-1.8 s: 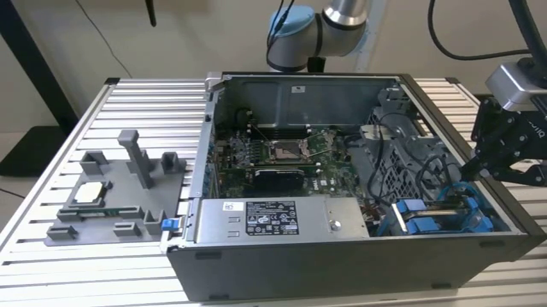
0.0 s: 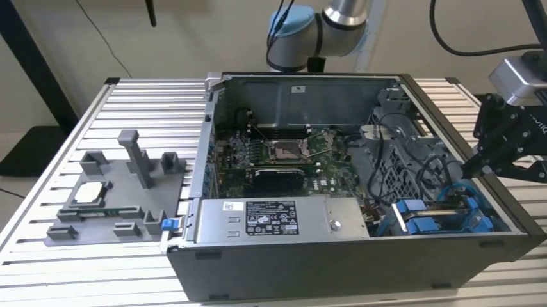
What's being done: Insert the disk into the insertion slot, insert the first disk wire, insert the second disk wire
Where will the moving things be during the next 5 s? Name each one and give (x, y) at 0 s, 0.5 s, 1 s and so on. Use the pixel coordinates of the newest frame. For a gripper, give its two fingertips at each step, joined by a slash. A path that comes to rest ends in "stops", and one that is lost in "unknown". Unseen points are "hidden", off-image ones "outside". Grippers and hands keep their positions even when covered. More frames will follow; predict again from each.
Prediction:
black disk wire: (434, 174) (435, 173) (435, 172) (434, 172) (433, 171) (432, 171) (429, 171) (427, 172) (424, 173) stops
gripper: (471, 171)/(471, 171) (473, 167)/(473, 167) (472, 165)/(472, 165) (471, 163)/(471, 163) (469, 163)/(469, 163) (466, 163)/(466, 163) (457, 163)/(457, 163) (448, 163)/(448, 163) (441, 166)/(441, 166) (438, 170)/(438, 170) (439, 173)/(439, 173)

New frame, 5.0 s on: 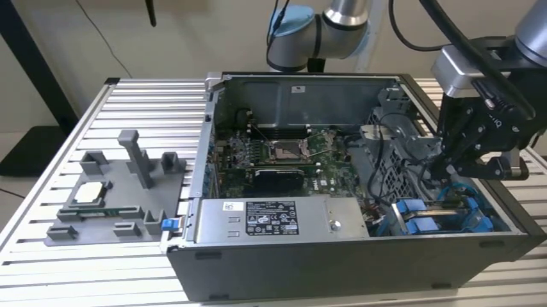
gripper: (439, 173)/(439, 173) (440, 175)/(440, 175) (440, 175)/(440, 175) (439, 176)/(439, 176) (439, 180)/(439, 180) (440, 186)/(440, 186) (441, 191)/(441, 191) (442, 193)/(442, 193) stops

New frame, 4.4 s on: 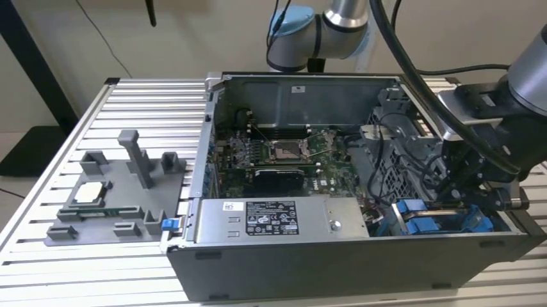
gripper: (445, 193)/(445, 193) (445, 193)/(445, 193) (445, 194)/(445, 194) (444, 195)/(444, 195) (444, 196)/(444, 196) (443, 197)/(443, 197) (442, 198)/(442, 198) (437, 163)/(465, 218) (442, 154)/(472, 211) (447, 147)/(478, 204) (450, 141)/(483, 198)

